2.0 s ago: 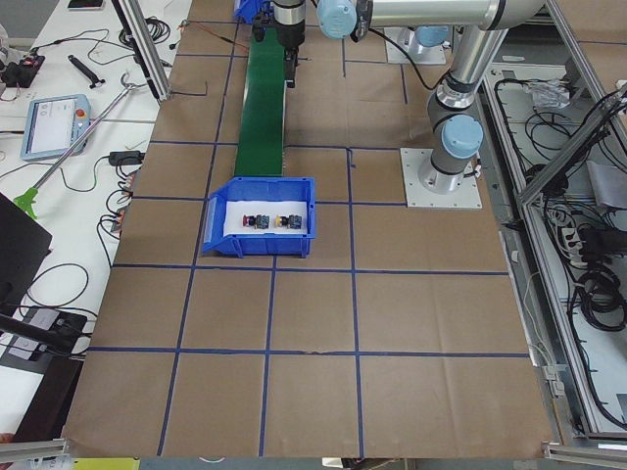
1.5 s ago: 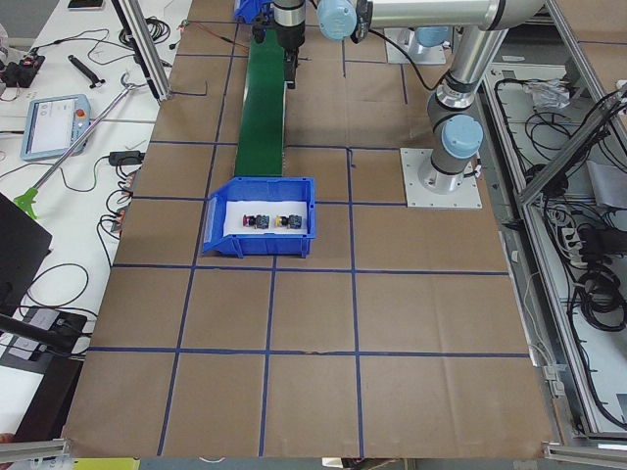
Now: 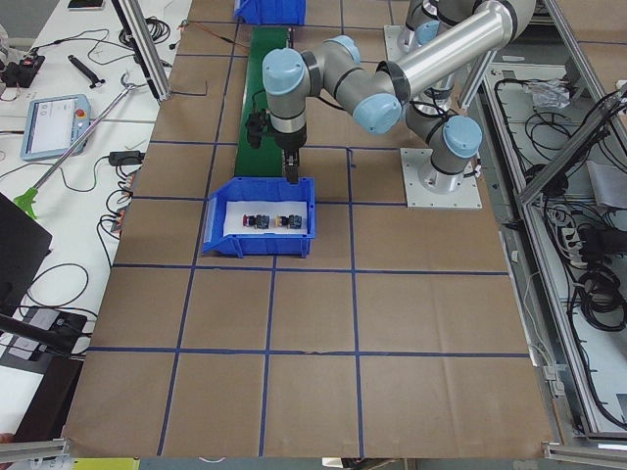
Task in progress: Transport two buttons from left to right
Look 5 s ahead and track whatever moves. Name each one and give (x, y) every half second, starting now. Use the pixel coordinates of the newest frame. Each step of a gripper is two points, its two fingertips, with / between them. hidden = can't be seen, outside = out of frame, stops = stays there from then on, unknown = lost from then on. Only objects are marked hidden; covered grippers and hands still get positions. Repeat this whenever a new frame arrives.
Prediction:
yellow push button: (288, 221) (288, 221) (288, 221) (288, 221) (288, 221) (288, 221) (287, 222) (283, 214) (274, 198) (258, 163) (254, 145)
robot's left gripper: (294, 183)/(294, 156) (295, 208)/(297, 181) (289, 220)/(291, 194) (286, 227)/(288, 202) (287, 233)/(289, 209) (289, 233)/(291, 209) (290, 229)/(291, 217) (285, 225)/(286, 214) (277, 210)/(278, 199) (259, 175)/(261, 164) (258, 140)/(258, 130)

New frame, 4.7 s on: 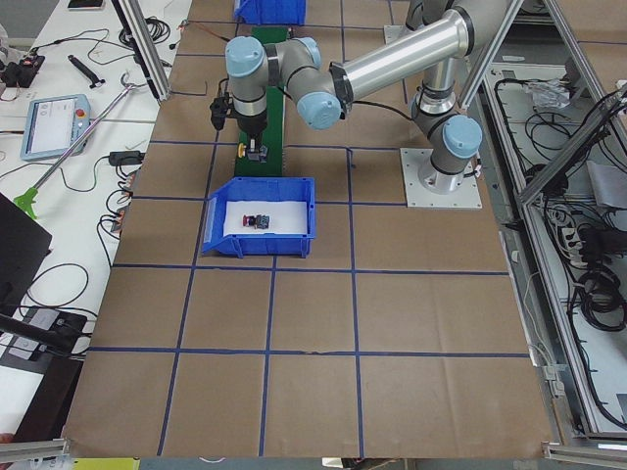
yellow push button: (253, 152) (255, 141) (256, 130) (259, 133) (262, 137) (262, 136) (262, 133) (262, 128) (263, 124) hidden hidden
robot's left gripper: (257, 163)/(258, 152) (260, 133)/(260, 123) (260, 135)/(260, 126) (263, 145)/(263, 136) (265, 144)/(265, 136) (261, 142)/(260, 125) (255, 128)/(254, 108) (263, 117)/(262, 96) (260, 137)/(260, 115) (262, 177)/(263, 152) (258, 204)/(261, 178)

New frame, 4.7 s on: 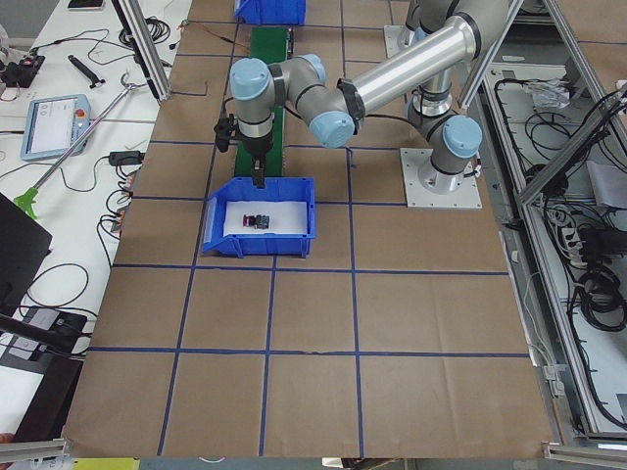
red push button: (256, 221) (256, 221) (256, 221) (255, 222) (254, 222) (253, 219) (251, 201) (249, 183) (251, 166) (253, 150) (255, 135)
robot's left gripper: (261, 188)/(263, 163) (257, 210)/(260, 185) (256, 224)/(260, 199) (258, 233)/(261, 209) (256, 235)/(259, 213) (254, 229)/(255, 218) (252, 214)/(253, 202) (249, 192)/(251, 180) (247, 161)/(249, 150) (250, 136)/(252, 125) (257, 143)/(258, 133)

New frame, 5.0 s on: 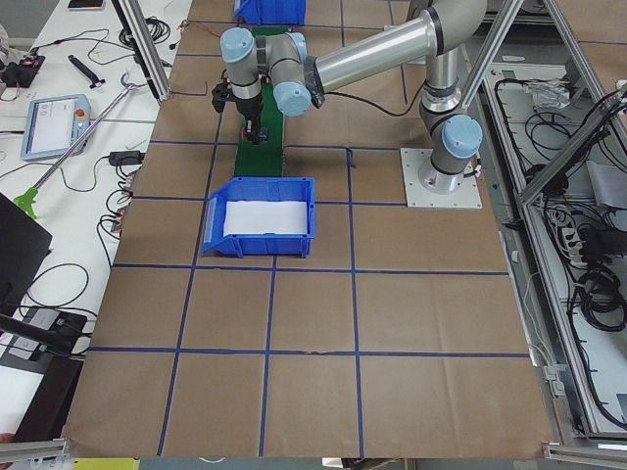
red push button: (255, 134) (255, 147) (255, 150) (256, 149) (257, 149) (258, 145) (259, 141) (259, 136) (259, 132) (260, 127) (260, 122)
robot's left gripper: (257, 142)/(258, 132) (256, 155)/(257, 146) (256, 160)/(257, 150) (259, 161)/(260, 150) (252, 158)/(254, 138) (260, 139)/(262, 118) (273, 108)/(274, 87) (284, 90)/(284, 70) stops
robot's right gripper: outside outside outside outside outside (302, 0)/outside (294, 9)/outside (275, 18)/(278, 6) (264, 29)/(268, 17) (266, 39)/(269, 28) (269, 47)/(273, 36)

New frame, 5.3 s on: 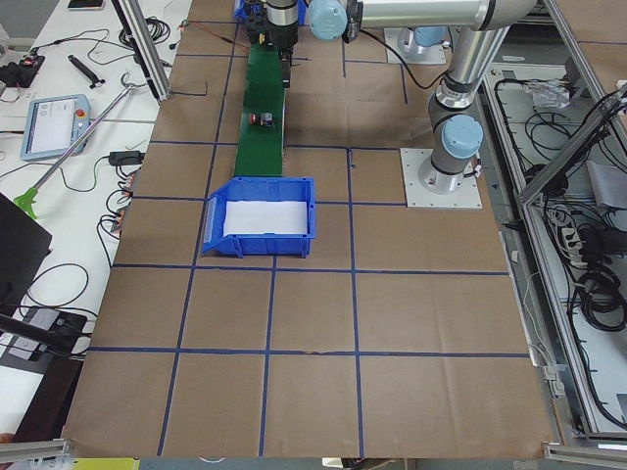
red push button: (261, 119) (261, 114) (262, 109) (262, 105) (262, 100) (262, 96) (263, 91) (263, 87) (263, 82) (264, 78) (265, 73)
robot's right gripper: (272, 49)/(275, 39) (271, 41)/(272, 35) (266, 3)/outside outside outside outside (289, 7)/(287, 3) (291, 7)/(289, 3) (288, 0)/outside outside outside

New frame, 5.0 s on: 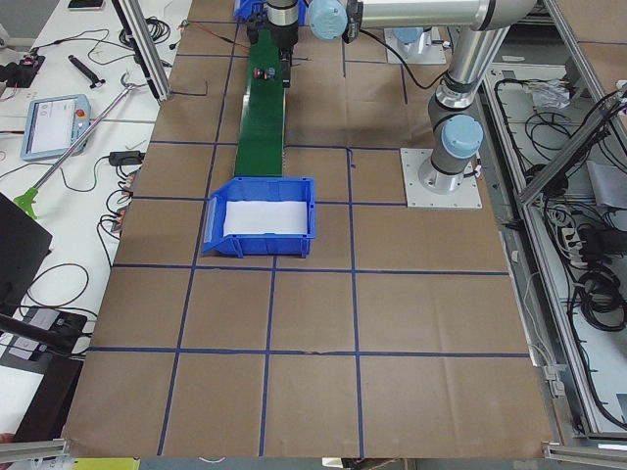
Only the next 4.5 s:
red push button: (265, 73) (265, 69) (265, 65) (265, 61) (266, 57) (266, 54) (266, 50) (267, 46) (267, 42) (267, 38)
robot's right gripper: outside outside outside outside (275, 16)/(279, 6) (268, 29)/(273, 20) (265, 39)/(270, 30) (268, 47)/(272, 38) (273, 51)/(277, 42) (273, 42)/(274, 37)

